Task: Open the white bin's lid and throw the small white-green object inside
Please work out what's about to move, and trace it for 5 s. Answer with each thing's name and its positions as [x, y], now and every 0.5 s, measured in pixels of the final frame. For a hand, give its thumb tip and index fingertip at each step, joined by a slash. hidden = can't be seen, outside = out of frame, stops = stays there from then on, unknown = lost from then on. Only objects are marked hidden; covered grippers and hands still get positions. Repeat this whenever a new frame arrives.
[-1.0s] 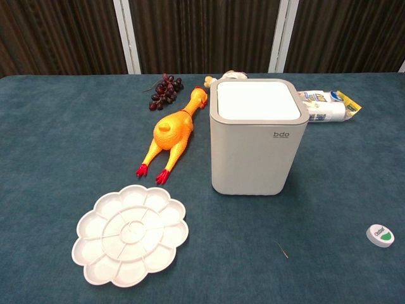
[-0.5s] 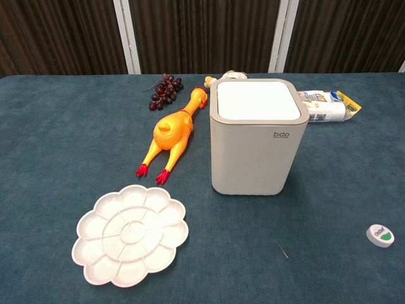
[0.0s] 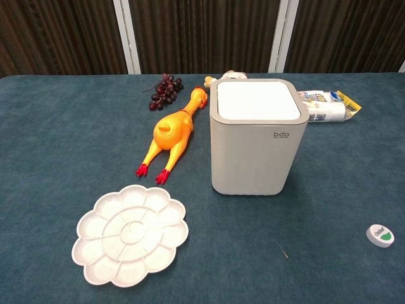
white bin lid: [257, 101] [257, 101] [257, 101] [257, 101] [257, 101] [257, 101] [259, 89] [254, 65] stops
black and silver robot hand: outside [404, 73]/[339, 53] [359, 101]/[297, 85] [328, 118]/[276, 105] [318, 127]/[268, 116] [315, 131]/[265, 119] [348, 115]/[302, 95] [404, 146]/[400, 99] [404, 187]/[367, 137] [389, 225]/[342, 177] [385, 231]/[359, 201]

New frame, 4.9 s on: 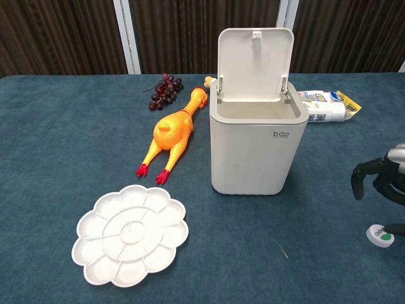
small white-green bottle cap: [380, 236] [380, 236] [379, 235] [384, 230] hidden [371, 47] [319, 53] hidden hidden hidden hidden
black and silver robot hand: [384, 229]/[359, 198] [389, 242]/[362, 213] [384, 247]/[359, 223] [387, 244]/[370, 225] outside [369, 63]/[360, 37] [317, 66]/[308, 44] [294, 86]/[263, 21] outside outside outside

